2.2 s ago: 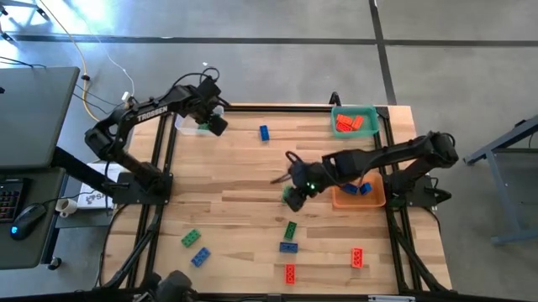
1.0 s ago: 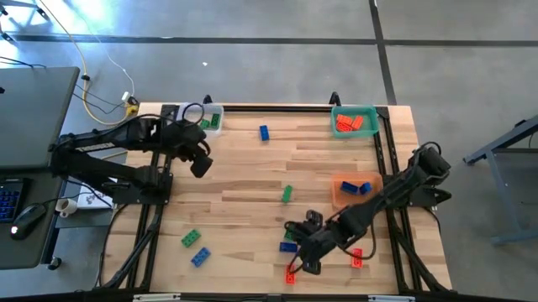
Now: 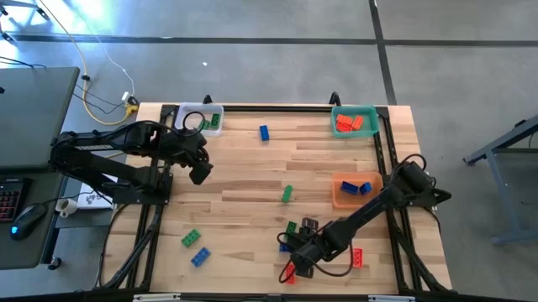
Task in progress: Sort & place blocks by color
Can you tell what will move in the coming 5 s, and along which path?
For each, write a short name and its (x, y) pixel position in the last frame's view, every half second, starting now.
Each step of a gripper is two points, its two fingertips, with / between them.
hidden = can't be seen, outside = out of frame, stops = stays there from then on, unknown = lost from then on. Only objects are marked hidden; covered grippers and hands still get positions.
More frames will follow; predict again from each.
blue block: (288, 247) (288, 247) (288, 247) (288, 247) hidden hidden hidden hidden hidden hidden (344, 199)
robot's left gripper: (206, 157)/(212, 166) (206, 157)/(212, 166) (206, 156)/(212, 165) (206, 156)/(212, 165) (206, 156)/(212, 165) (207, 155)/(213, 165) (206, 151)/(213, 161) (206, 150)/(213, 160) (215, 129)/(222, 140) (212, 119)/(219, 131) (207, 115)/(214, 126)
robot's right gripper: (294, 256)/(296, 241) (292, 254)/(295, 240) (292, 254)/(294, 241) (296, 255)/(297, 249) (301, 248)/(302, 241) (321, 233)/(324, 226) (343, 208)/(346, 202) (354, 191)/(360, 188) (348, 190)/(353, 188) (345, 194)/(356, 191) (334, 175)/(345, 172)

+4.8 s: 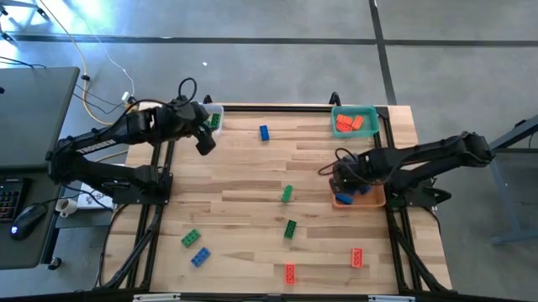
robot's left gripper: (210, 115)/(217, 127) (200, 131)/(208, 141) (195, 164)/(203, 172) (188, 190)/(195, 198) (190, 213)/(197, 221) (190, 229)/(198, 238) (188, 232)/(197, 240) (190, 233)/(194, 237) (212, 221)/(215, 225) (219, 171)/(223, 175) (207, 127)/(212, 130)
robot's right gripper: (341, 188)/(352, 185) (330, 148)/(341, 145) (330, 123)/(341, 118) (329, 127)/(340, 121) (329, 129)/(339, 122) (329, 130)/(339, 123) (329, 130)/(339, 123) (329, 130)/(339, 124) (325, 128)/(335, 121) (320, 128)/(331, 122) (312, 121)/(322, 115)

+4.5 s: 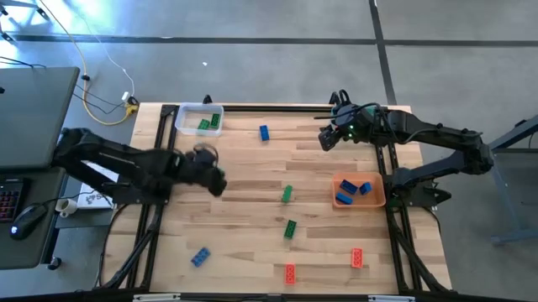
robot's left gripper: (219, 171)/(223, 175) (207, 127)/(212, 130) (203, 110)/(207, 112) (204, 112)/(208, 113) (205, 114)/(211, 116) (206, 109)/(215, 113) (206, 98)/(216, 102) (206, 103)/(216, 108) (201, 105)/(210, 111) stops
robot's right gripper: (320, 128)/(331, 122) (312, 121)/(322, 115) (300, 102)/(310, 96) (280, 95)/(288, 88) (275, 131)/(282, 124) (280, 150)/(286, 142) (282, 127)/(289, 119) (285, 94)/(292, 88) (284, 69)/(290, 64) (273, 79)/(283, 73) (267, 97)/(277, 93)

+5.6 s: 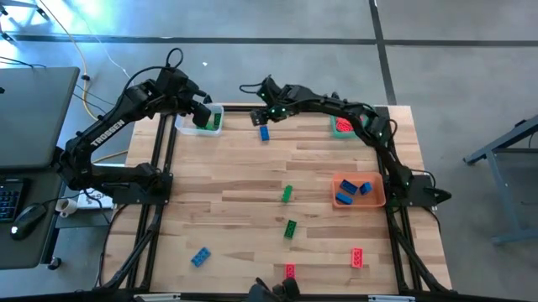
robot's left gripper: (198, 104)/(208, 111) (199, 104)/(208, 111) (199, 105)/(209, 112) (199, 104)/(209, 112) (205, 97)/(214, 105) (214, 95)/(223, 103) (223, 79)/(233, 83) (245, 73)/(255, 75) (259, 93)/(270, 94) (265, 111)/(276, 111) (257, 117)/(268, 115)
robot's right gripper: (260, 121)/(269, 119) (258, 132)/(268, 129) (260, 135)/(270, 132) (261, 133)/(270, 131) (263, 127)/(273, 124) (274, 102)/(283, 97) (290, 86)/(300, 81) (305, 77)/(315, 73) (309, 74)/(319, 68) stops

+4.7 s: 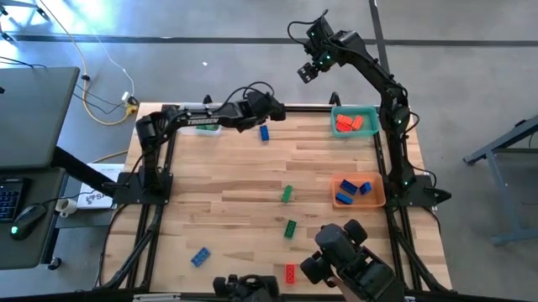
robot's left gripper: (262, 111)/(273, 110) (257, 119)/(268, 117) (258, 129)/(269, 128) (259, 134)/(270, 132) (258, 135)/(269, 133) (260, 136)/(270, 133) (258, 136)/(268, 133) (253, 135)/(264, 133) (256, 135)/(266, 132) (253, 135)/(264, 132) (250, 136)/(260, 134)

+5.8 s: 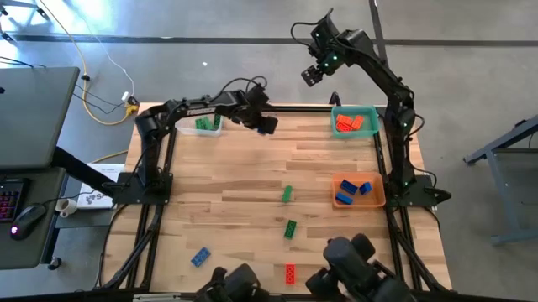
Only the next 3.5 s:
blue block: (263, 128) (266, 113) (262, 110) (256, 109) stops
robot's left gripper: (261, 128)/(265, 129) (265, 113)/(268, 115) (261, 104)/(262, 108) (256, 107)/(256, 111) (256, 110)/(253, 115) (258, 113)/(255, 118) (258, 113)/(254, 119) (259, 108)/(256, 114)
robot's right gripper: (312, 78)/(321, 72) (305, 80)/(315, 75) (287, 100)/(295, 93) (269, 123)/(273, 111) (263, 118)/(267, 105) (260, 112)/(263, 97) (262, 120)/(264, 106) (258, 114)/(261, 100)

